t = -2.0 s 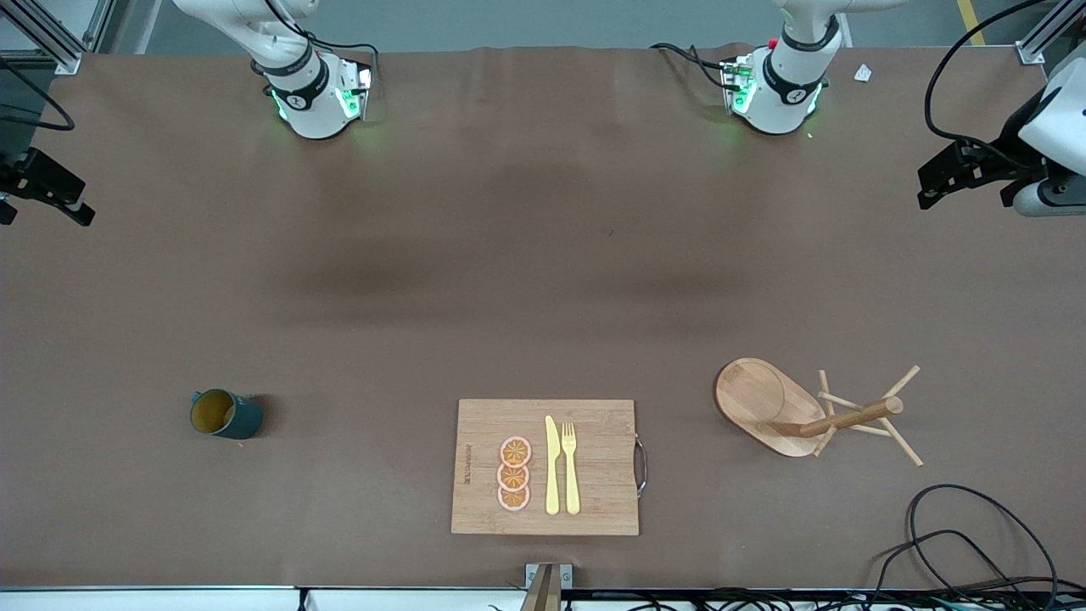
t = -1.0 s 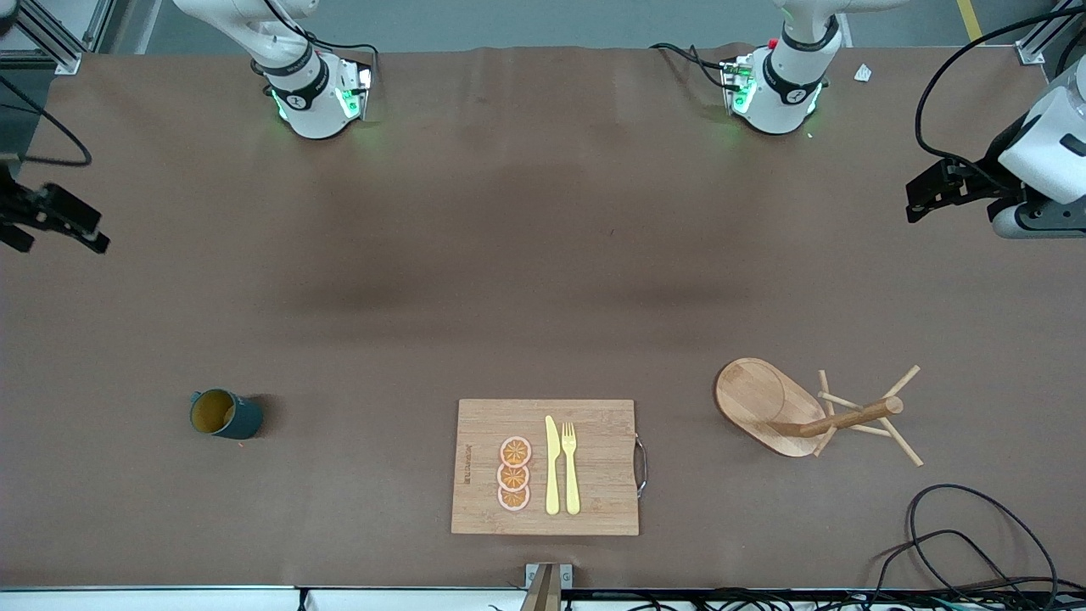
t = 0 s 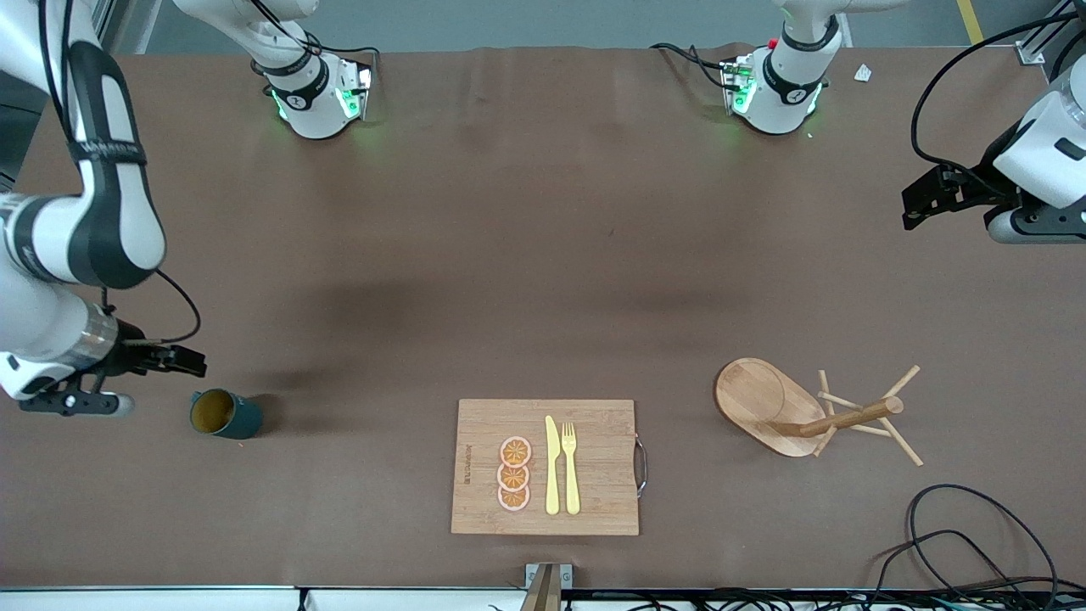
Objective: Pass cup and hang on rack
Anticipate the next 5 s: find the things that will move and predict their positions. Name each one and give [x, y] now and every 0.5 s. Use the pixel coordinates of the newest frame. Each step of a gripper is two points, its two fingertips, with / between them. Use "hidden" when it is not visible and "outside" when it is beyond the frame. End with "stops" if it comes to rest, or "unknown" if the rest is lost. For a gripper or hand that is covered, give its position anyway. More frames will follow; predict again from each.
dark teal cup with yellow interior: [224, 414] [224, 414] [224, 414] [224, 414] [249, 408] [332, 387] [414, 366] [494, 344] [573, 320] [626, 307] [626, 307]
robot's left gripper: [908, 224]/[983, 224] [909, 225]/[983, 225] [911, 226]/[986, 226] [914, 225]/[990, 225] [914, 226]/[989, 226] [915, 225]/[991, 224] [918, 225]/[994, 224] [919, 225]/[995, 224] [914, 230]/[988, 229] [900, 233]/[974, 233] [823, 239]/[893, 240]
robot's right gripper: [147, 369]/[201, 371] [181, 389]/[230, 391] [203, 403]/[250, 404] [216, 409]/[252, 408] [231, 410]/[237, 409] [268, 420]/[271, 420] [422, 373]/[425, 374] [571, 321]/[574, 321] [627, 297]/[631, 297] [609, 305]/[641, 305] [499, 356]/[552, 351]

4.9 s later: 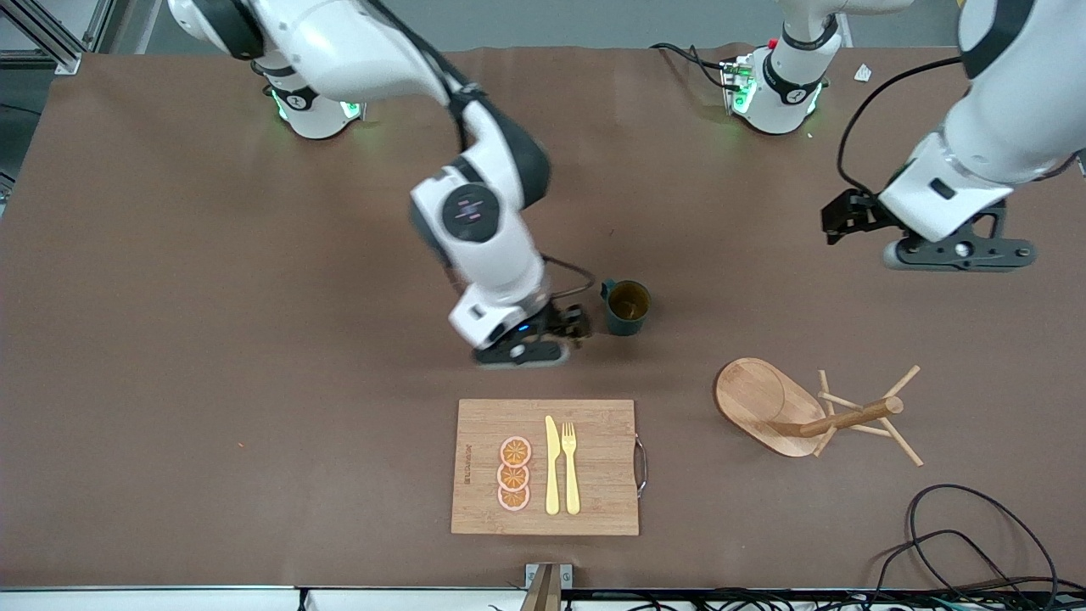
dark teal cup with yellow interior: [626, 307] [626, 307] [626, 307] [626, 307] [626, 307] [626, 307] [626, 307] [626, 307] [626, 307] [626, 319] [626, 333]
robot's left gripper: [835, 239]/[905, 241] [751, 238]/[818, 234] [627, 263]/[685, 249] [569, 269]/[611, 242] [580, 274]/[611, 242] [585, 285]/[618, 257] [592, 293]/[616, 273] [596, 296]/[613, 282] [597, 298]/[611, 287] [597, 299]/[605, 292] [590, 318]/[598, 310]
robot's right gripper: [527, 345]/[579, 341] [305, 407]/[363, 403] [145, 387]/[208, 389] [43, 302]/[115, 307] [42, 254]/[116, 258] [33, 236]/[109, 239] [24, 235]/[102, 238] stops

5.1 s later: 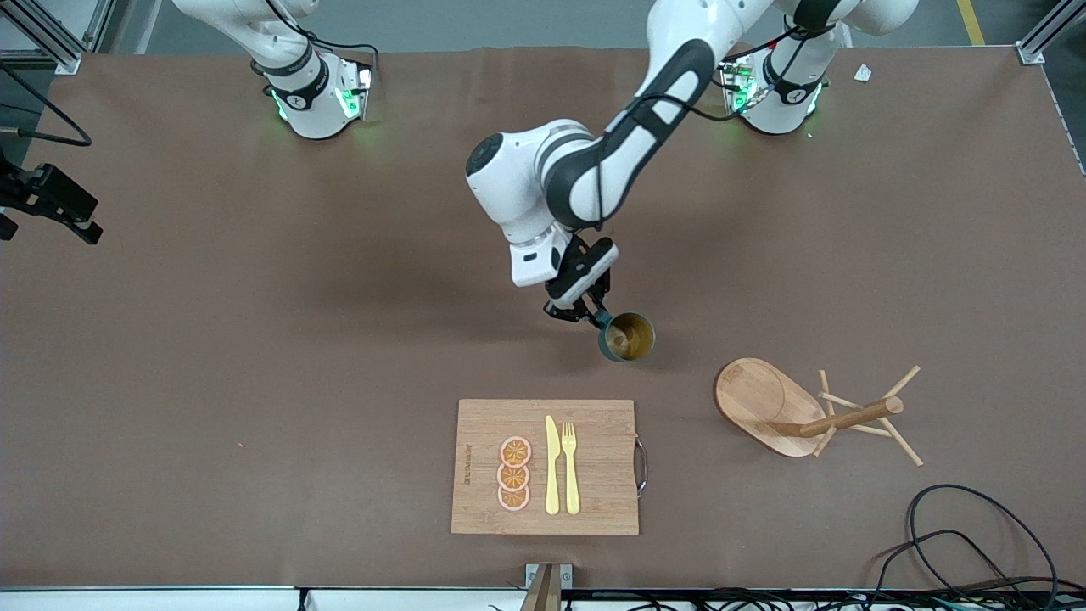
dark teal cup with yellow interior: [626, 336] [637, 348] [647, 361] [655, 373] [657, 381] [685, 395] [741, 389] [782, 394] [799, 398] [814, 404] [823, 405]
robot's left gripper: [595, 323]/[603, 315] [601, 340]/[608, 331] [620, 350]/[625, 339] [639, 362]/[643, 350] [650, 369]/[654, 357] [685, 384]/[688, 372] [755, 377]/[758, 366] [798, 385]/[799, 374] [816, 390]/[816, 378] [833, 397]/[832, 385] [844, 402]/[842, 390]

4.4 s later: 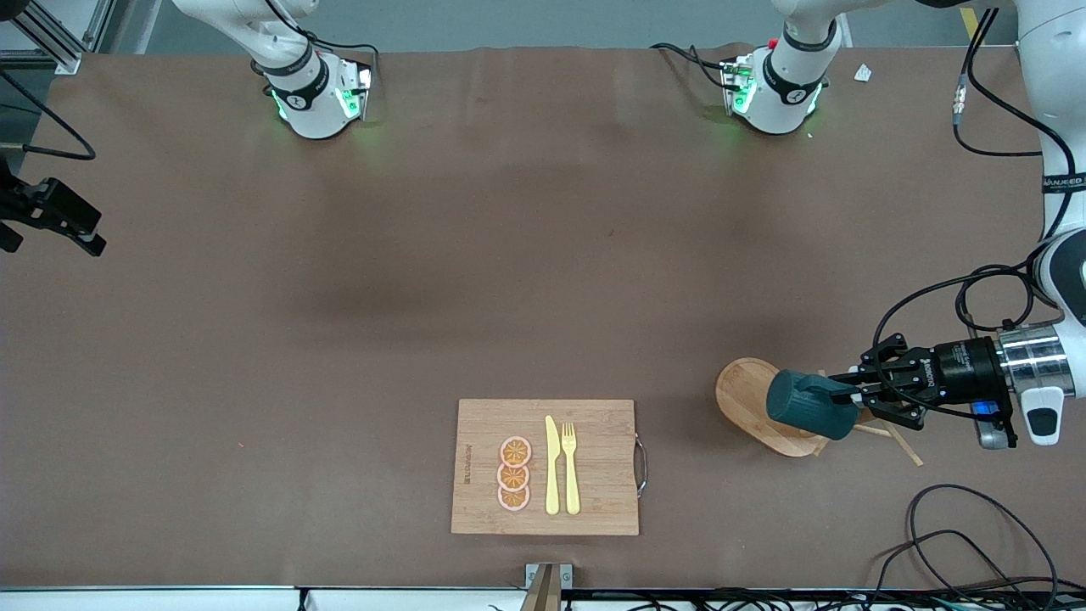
robot's left gripper: [834, 397]/[832, 385] [844, 402]/[842, 389] [857, 400]/[854, 388] [852, 400]/[850, 388] [861, 417]/[852, 371] [851, 382]/[856, 331] [807, 358]/[840, 320] [819, 335]/[878, 317] [870, 281]/[943, 272] [936, 197]/[1013, 194] [902, 196]/[974, 195]

